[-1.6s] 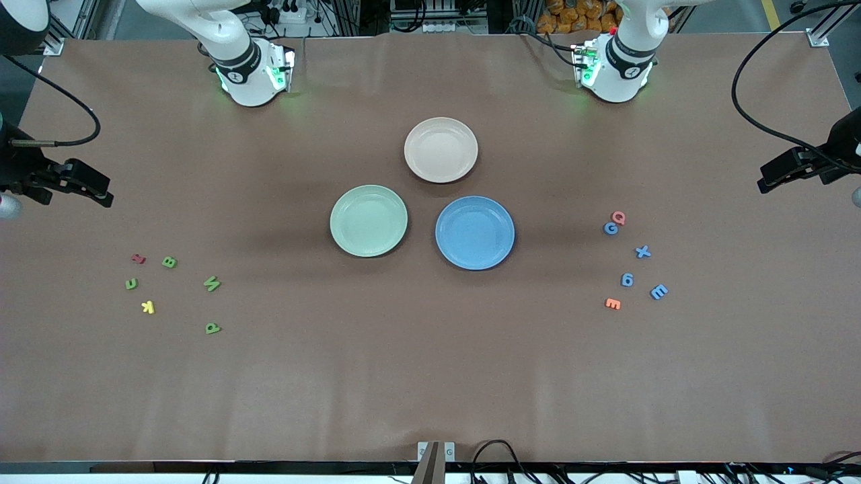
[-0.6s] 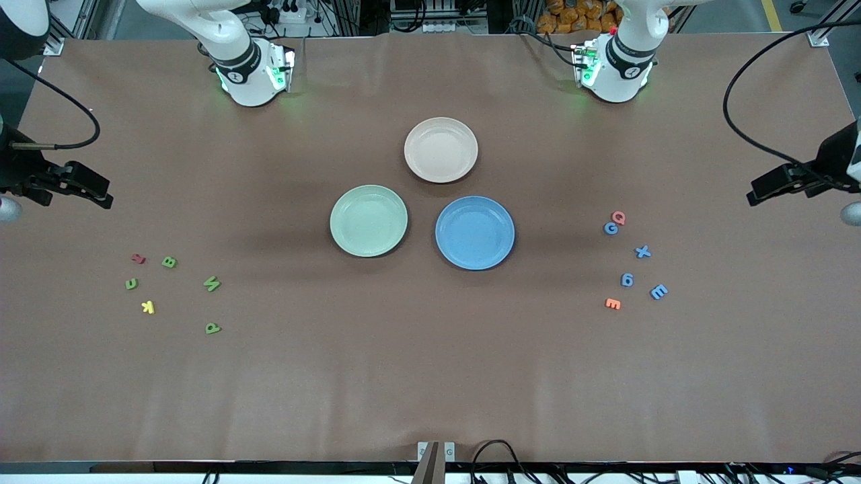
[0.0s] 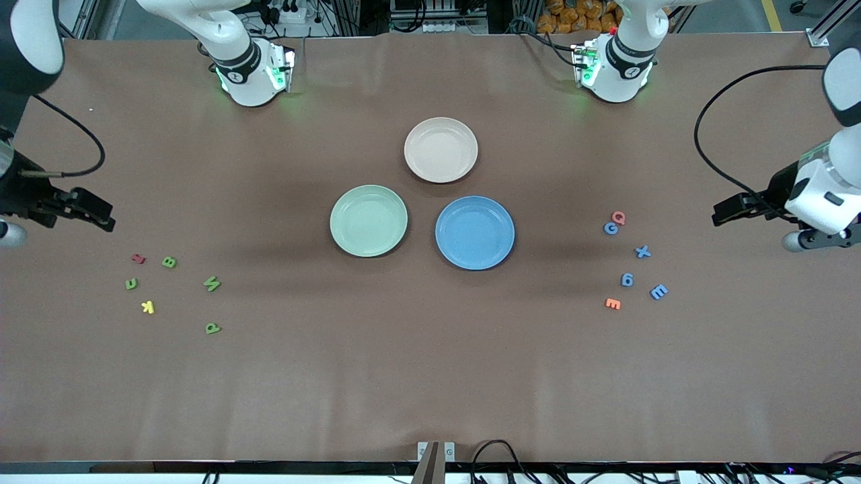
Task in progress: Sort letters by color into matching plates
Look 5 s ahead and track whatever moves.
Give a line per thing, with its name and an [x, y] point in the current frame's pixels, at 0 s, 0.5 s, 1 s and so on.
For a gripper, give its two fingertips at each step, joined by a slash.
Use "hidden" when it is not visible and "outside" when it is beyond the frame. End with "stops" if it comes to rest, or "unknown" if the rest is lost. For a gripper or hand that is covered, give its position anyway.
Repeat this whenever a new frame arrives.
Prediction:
robot's left gripper: [716, 222]/[763, 216] [682, 243]/[727, 238] [669, 274]/[708, 263] [667, 292]/[698, 270] [662, 300]/[691, 278] [654, 298]/[681, 277] [663, 297]/[687, 276] [659, 299]/[682, 279] [654, 300]/[676, 282] [651, 300]/[672, 284] [652, 299]/[668, 287]
robot's right gripper: [58, 223]/[111, 227] [95, 260]/[142, 264] [119, 277]/[157, 285] [140, 284]/[169, 303] [158, 286]/[175, 315] [176, 286]/[190, 315] [188, 286]/[199, 316] [198, 282]/[209, 311] [202, 276]/[214, 304] [206, 273]/[218, 301] [209, 277]/[217, 295]

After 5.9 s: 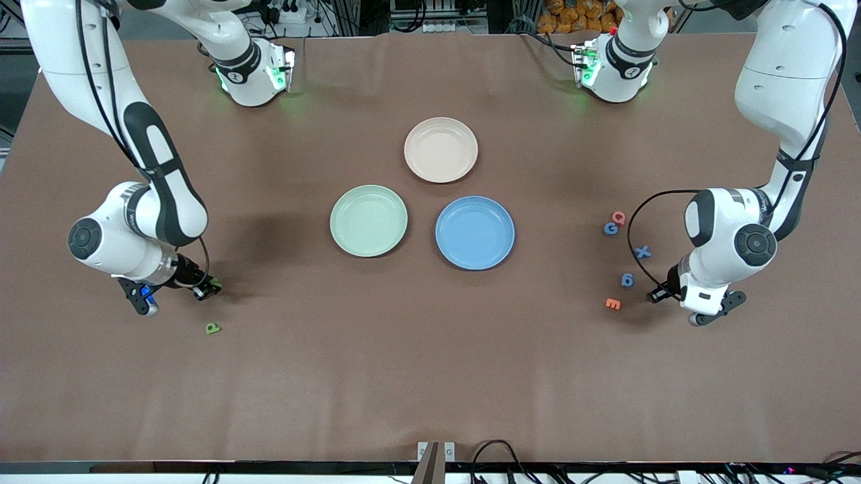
green letter N: [211, 284] hidden hidden hidden hidden hidden hidden hidden [357, 238] stops
robot's left gripper: [652, 299]/[664, 291] [647, 287]/[660, 280] [627, 268]/[640, 260] [591, 256]/[603, 246] [555, 241]/[566, 230] [513, 239]/[522, 227] [500, 243]/[509, 231] [490, 240]/[500, 229] [484, 247]/[499, 230] [483, 254]/[504, 228] [508, 254]/[533, 229]
robot's right gripper: [210, 281]/[217, 289] [196, 274]/[207, 277] [194, 275]/[207, 274] [232, 270]/[245, 267] [284, 263]/[296, 259] [335, 241]/[346, 235] [353, 229]/[364, 224] [339, 238]/[368, 224] [295, 258]/[331, 247] [224, 284]/[262, 276] [175, 303]/[214, 292]

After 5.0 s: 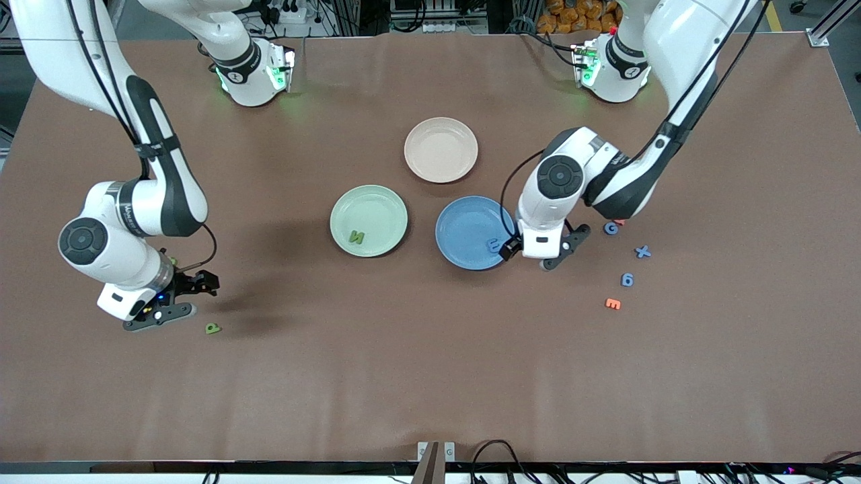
robot's left gripper: [508, 254]/[533, 229] [558, 262]/[593, 247] [619, 261]/[657, 255] [623, 259]/[659, 259] [630, 267]/[666, 269] [622, 273]/[656, 274] [617, 278]/[643, 278] [608, 278]/[635, 279] [605, 277]/[631, 279] [609, 277]/[627, 279] [613, 278]/[623, 279]
robot's right gripper: [175, 303]/[214, 292] [172, 320]/[210, 305] [180, 331]/[217, 315] [180, 339]/[217, 324] [184, 341]/[220, 326] [186, 342]/[222, 327] [189, 340]/[225, 325] [191, 339]/[226, 325] [196, 339]/[225, 327] [195, 339]/[220, 328] [192, 339]/[215, 330]

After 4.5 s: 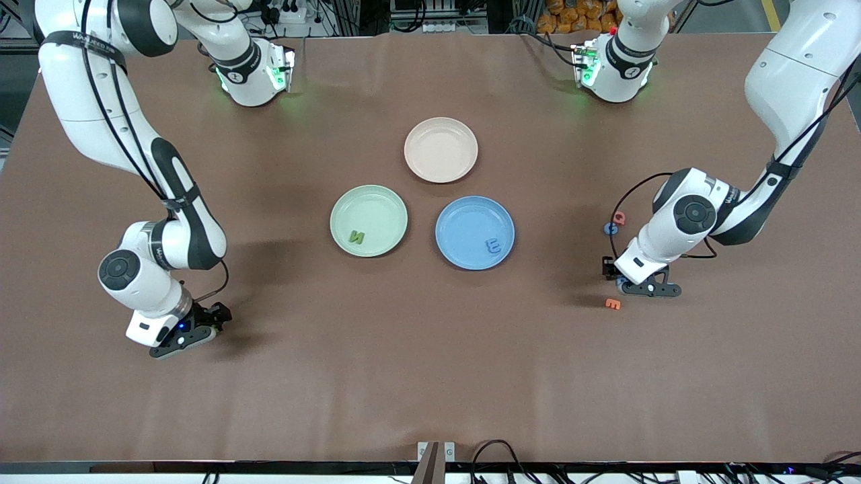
blue letter g shaped like a 6: [623, 282] [620, 282] hidden hidden hidden hidden hidden hidden [475, 254] stops
robot's left gripper: [609, 277]/[628, 279] [613, 278]/[623, 279] [618, 276]/[628, 276] [594, 267]/[605, 267] [532, 252]/[542, 250] [494, 247]/[504, 245] [479, 254]/[488, 250] [476, 260]/[501, 250] [512, 266]/[545, 247] [546, 267]/[578, 245] [550, 262]/[582, 241]
robot's right gripper: [195, 339]/[220, 328] [192, 339]/[215, 330] [193, 339]/[212, 332] [194, 339]/[209, 333] [194, 339]/[207, 334] [191, 339]/[205, 334] [186, 341]/[199, 336] [183, 331]/[196, 327] [206, 314]/[218, 311] [257, 289]/[269, 288] [311, 258]/[323, 256]

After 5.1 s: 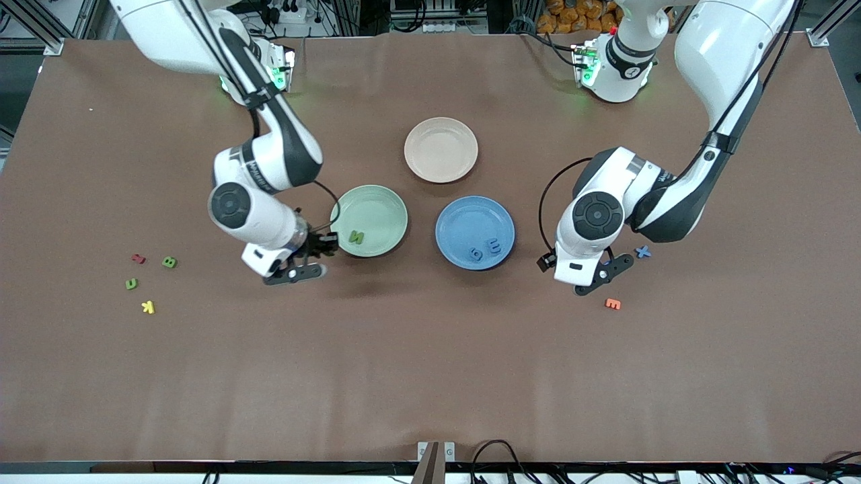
robot's left gripper: [551, 262]/[583, 241] [570, 260]/[608, 246] [611, 259]/[652, 250] [630, 254]/[671, 246] [646, 245]/[685, 237] [642, 248]/[677, 239] [638, 248]/[671, 239] [636, 248]/[669, 240] [633, 248]/[664, 240] [630, 249]/[662, 243] [637, 253]/[670, 248]
robot's right gripper: [321, 252]/[333, 250] [353, 232]/[364, 229] [362, 225]/[374, 222] [344, 231]/[376, 222] [296, 251]/[332, 245] [231, 271]/[267, 268] [173, 274]/[209, 276] [146, 273]/[181, 279] [132, 275]/[164, 283] [132, 275]/[163, 285] [142, 268]/[172, 278]

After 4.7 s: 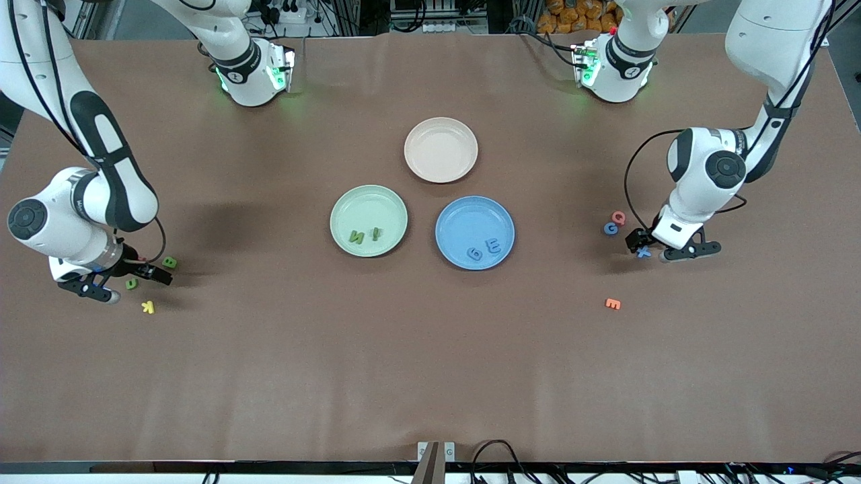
robot's left gripper: [633, 251]/[666, 245] [637, 253]/[667, 249] [633, 255]/[660, 251] [638, 256]/[650, 255] [634, 258]/[647, 257] [602, 253]/[614, 252] [552, 246]/[564, 242] [511, 234]/[522, 230] [489, 230]/[500, 225] [479, 240]/[497, 228] [476, 243]/[503, 226]
robot's right gripper: [137, 271]/[167, 281] [144, 266]/[174, 276] [150, 261]/[179, 270] [152, 259]/[182, 268] [157, 260]/[181, 268] [161, 263]/[177, 268] [162, 263]/[175, 267] [163, 264]/[174, 267] [168, 266]/[179, 269] [192, 271]/[203, 275] [241, 266]/[252, 270]

